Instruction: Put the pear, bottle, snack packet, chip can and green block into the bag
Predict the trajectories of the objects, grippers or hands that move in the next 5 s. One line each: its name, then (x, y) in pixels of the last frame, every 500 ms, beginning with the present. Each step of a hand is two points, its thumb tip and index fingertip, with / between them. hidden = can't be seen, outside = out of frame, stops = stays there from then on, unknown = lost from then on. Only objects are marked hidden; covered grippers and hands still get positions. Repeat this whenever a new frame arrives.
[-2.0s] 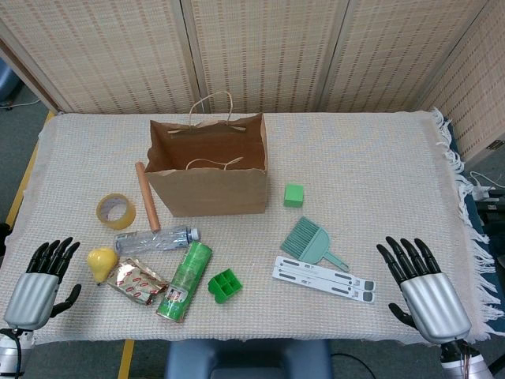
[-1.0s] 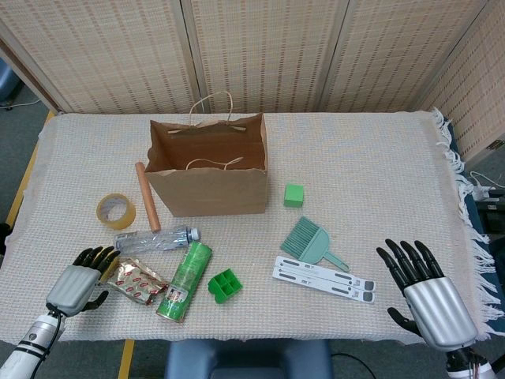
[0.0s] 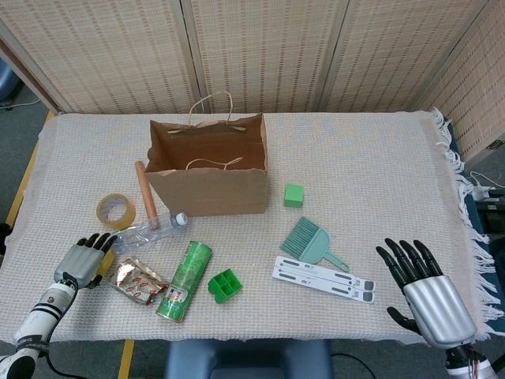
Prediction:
yellow pear: (99, 261) (86, 265) (74, 264) (66, 262) (62, 265) (57, 243) (71, 190) (132, 151) (188, 150) (214, 169) (239, 176)
clear plastic bottle: (148, 232) (113, 242) (104, 237) stops
left robot hand: (101, 276)/(117, 237) (91, 280)/(103, 240) (78, 274)/(89, 240) (67, 272)/(78, 243) (63, 275)/(76, 246) (60, 256)/(68, 225) (80, 204)/(72, 170) (141, 166)/(131, 129) (190, 163)/(188, 122) (195, 174)/(195, 128) (139, 172)/(132, 129)
right robot hand: (388, 309)/(376, 248) (388, 308)/(376, 247) (386, 310)/(374, 250) (384, 313)/(371, 252) (382, 316)/(368, 255) (380, 318)/(365, 257) (378, 319)/(363, 258) (379, 316)/(365, 255) (381, 312)/(367, 251) (381, 312)/(366, 251) (380, 315)/(364, 254)

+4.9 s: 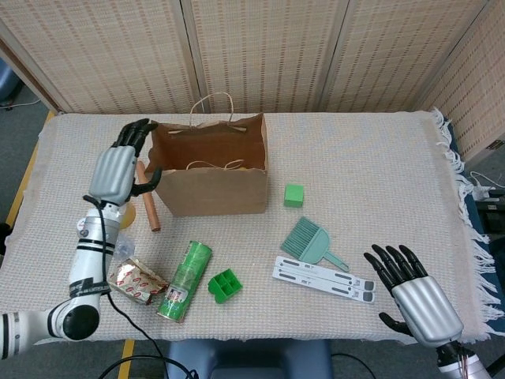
clear plastic bottle: (107, 238) (107, 238) (107, 238) (108, 238) (120, 235) (146, 226) (166, 236) (166, 236) (166, 236) stops
left robot hand: (159, 168)/(156, 125) (56, 188)/(33, 144) (76, 253)/(58, 210) (100, 259)/(87, 219) (126, 253)/(113, 215) (137, 234)/(130, 205) (120, 232)/(125, 219) (132, 253)/(139, 220) (158, 258)/(170, 226) (157, 254)/(169, 224) (154, 252)/(163, 223)
right robot hand: (380, 314)/(365, 253) (377, 317)/(361, 257) (374, 318)/(357, 259) (375, 319)/(357, 259) (375, 319)/(357, 259) (374, 319)/(357, 259) (373, 320)/(356, 260) stops

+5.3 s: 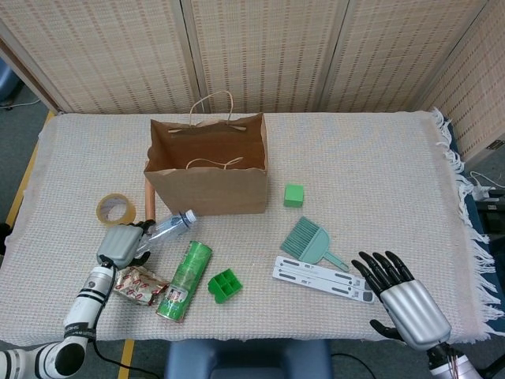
clear plastic bottle: (159, 234) (120, 187) (149, 141) (203, 115) (231, 127) (225, 152) hidden hidden hidden hidden hidden
left robot hand: (149, 253)/(154, 223) (122, 210)/(115, 175) (160, 166)/(147, 129) (211, 142)/(200, 103) (234, 153)/(225, 115) (235, 166)/(226, 121) (181, 182)/(173, 134) (95, 207)/(88, 163) (82, 286)/(92, 242) (110, 317)/(129, 277) (130, 315)/(152, 279)
right robot hand: (372, 321)/(352, 261) (369, 323)/(350, 263) (369, 323)/(350, 263) (371, 322)/(351, 263) (371, 321)/(352, 262) (370, 321)/(351, 262) (368, 324)/(347, 265) (367, 329)/(344, 271) stops

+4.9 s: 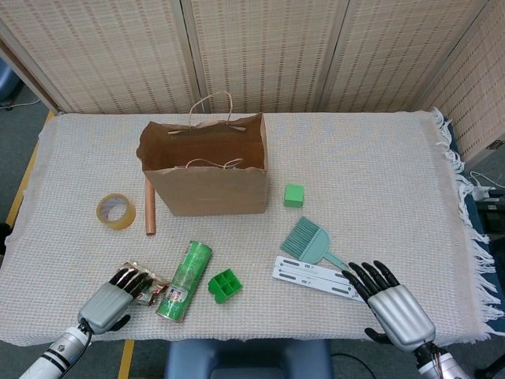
gold foil snack packet: (137, 284) (139, 286) (130, 283) (109, 225) (153, 174) (201, 135) (221, 127) (239, 142) (245, 169) stops
left robot hand: (129, 317)/(151, 280) (133, 307)/(155, 273) (130, 299)/(143, 271) (112, 236)/(108, 210) (156, 182)/(144, 156) (204, 144)/(192, 115) (223, 137)/(214, 106) (238, 153)/(236, 122) (233, 152)/(225, 101) (178, 143)/(166, 95) (114, 206)/(114, 162)

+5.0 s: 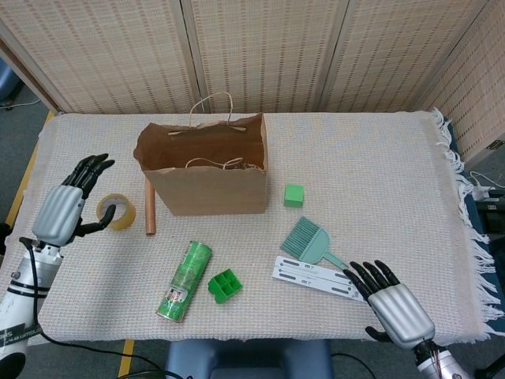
green chip can: (185, 281) (185, 281) (185, 281) (185, 281) (187, 277) (191, 266) (194, 258) (195, 259) (196, 260) (194, 259) (190, 261)
left robot hand: (114, 206)/(114, 162) (126, 278)/(151, 263) (164, 314)/(183, 314) (179, 318)/(197, 320) (191, 317)/(207, 322) (193, 306)/(210, 309) (193, 293)/(212, 295) (198, 285)/(218, 284) (200, 276)/(222, 271) (189, 275)/(215, 257) (186, 278)/(211, 265)

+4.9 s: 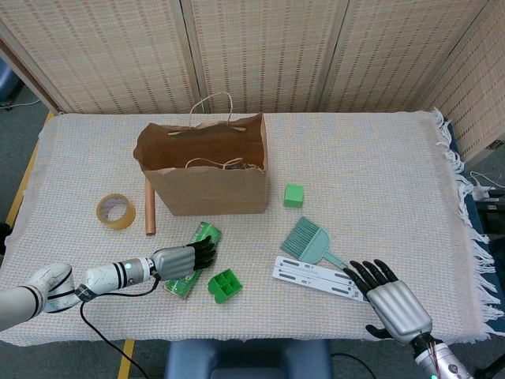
green chip can: (193, 261) (181, 265) (168, 256) (135, 228) (119, 178) (148, 158) (189, 161) (211, 173) (209, 161) (207, 163) (222, 156)
left robot hand: (187, 277)/(213, 263) (180, 280)/(204, 272) (166, 274)/(185, 265) (137, 247)/(154, 232) (122, 200)/(136, 167) (138, 188)/(156, 132) (181, 190)/(202, 134) (211, 194)/(220, 150) (214, 179)/(207, 126) (208, 182)/(203, 134) (219, 177)/(213, 127)

